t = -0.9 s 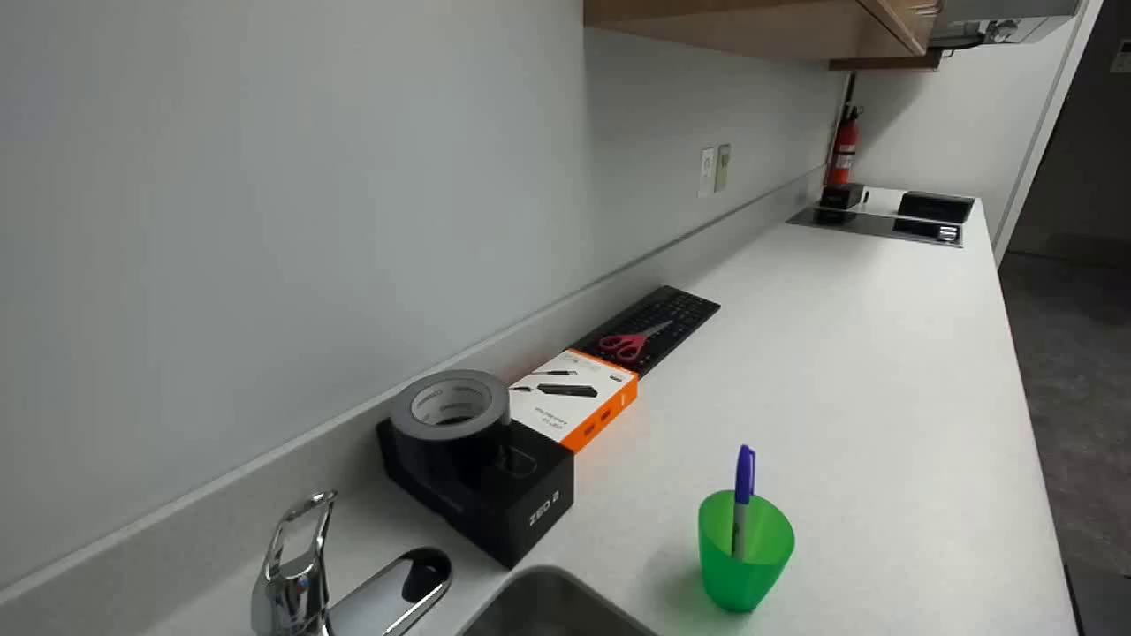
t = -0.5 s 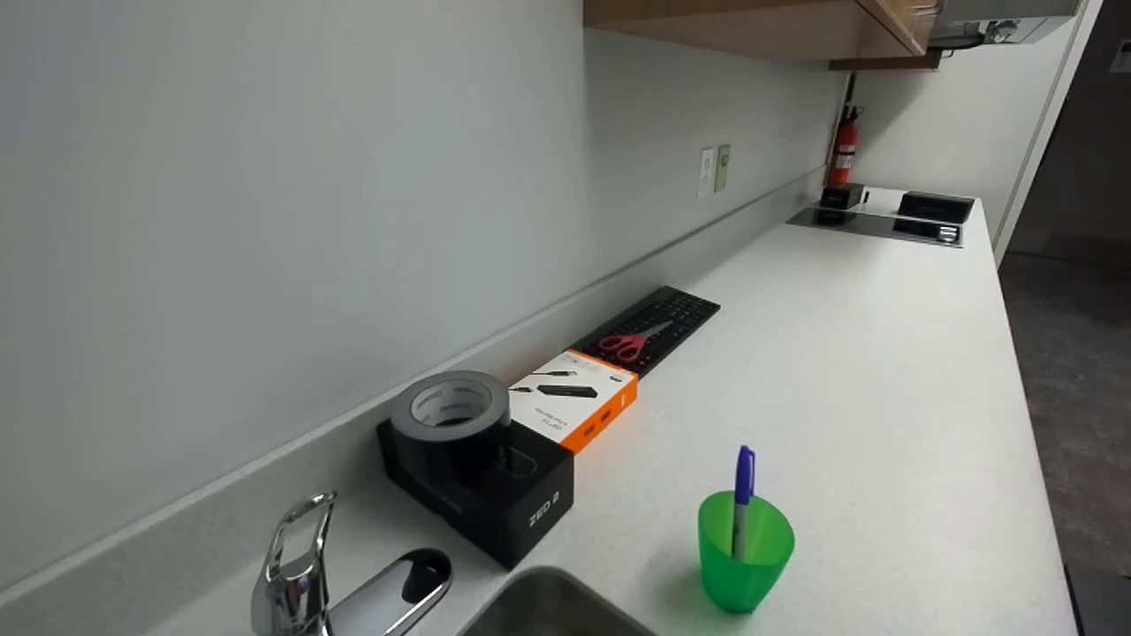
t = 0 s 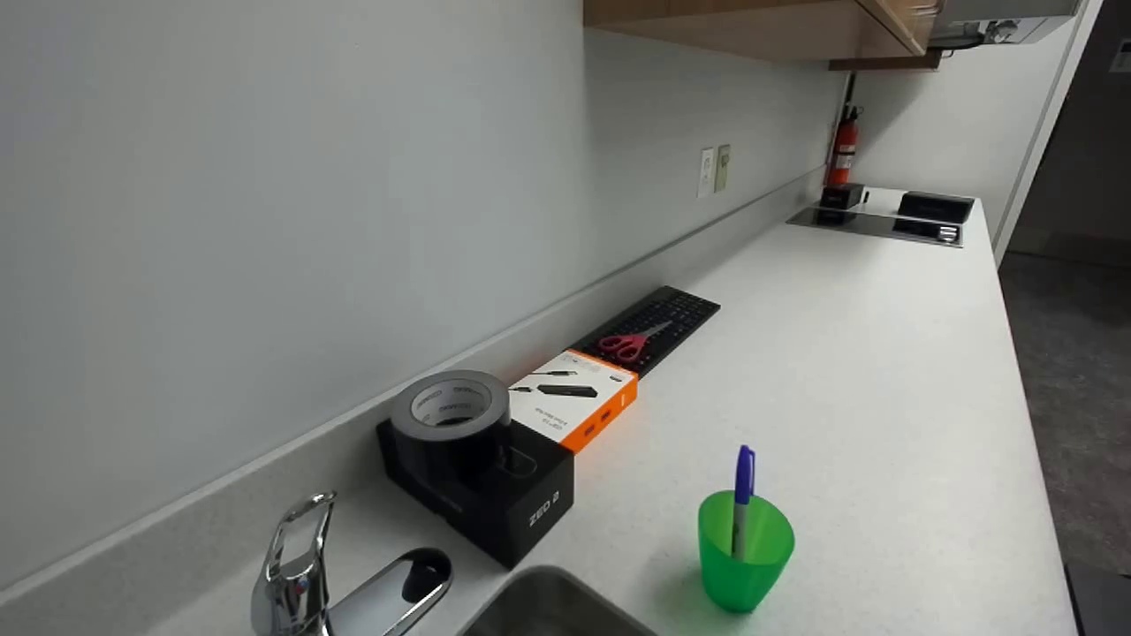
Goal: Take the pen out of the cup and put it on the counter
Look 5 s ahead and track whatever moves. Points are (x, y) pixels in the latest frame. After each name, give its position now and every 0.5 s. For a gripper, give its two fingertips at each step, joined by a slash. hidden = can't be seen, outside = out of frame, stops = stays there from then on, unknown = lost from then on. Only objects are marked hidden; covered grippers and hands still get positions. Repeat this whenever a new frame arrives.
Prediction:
gray pen with blue cap: (740, 511) (740, 511) (740, 511) (740, 511) (740, 511) (740, 511) (740, 478) (740, 443) (751, 406) (788, 419) (778, 463)
green plastic cup: (744, 551) (744, 551) (744, 551) (744, 551) (744, 551) (744, 551) (753, 550) (763, 549) stops
gripper: outside (934, 368)/(866, 383) (927, 371)/(859, 384) (867, 415)/(795, 432) (814, 456)/(740, 476) (795, 471)/(732, 489) (756, 469)/(737, 474) (741, 441)/(729, 443) (756, 338)/(744, 337) (788, 371)/(776, 372) (780, 416)/(768, 419)

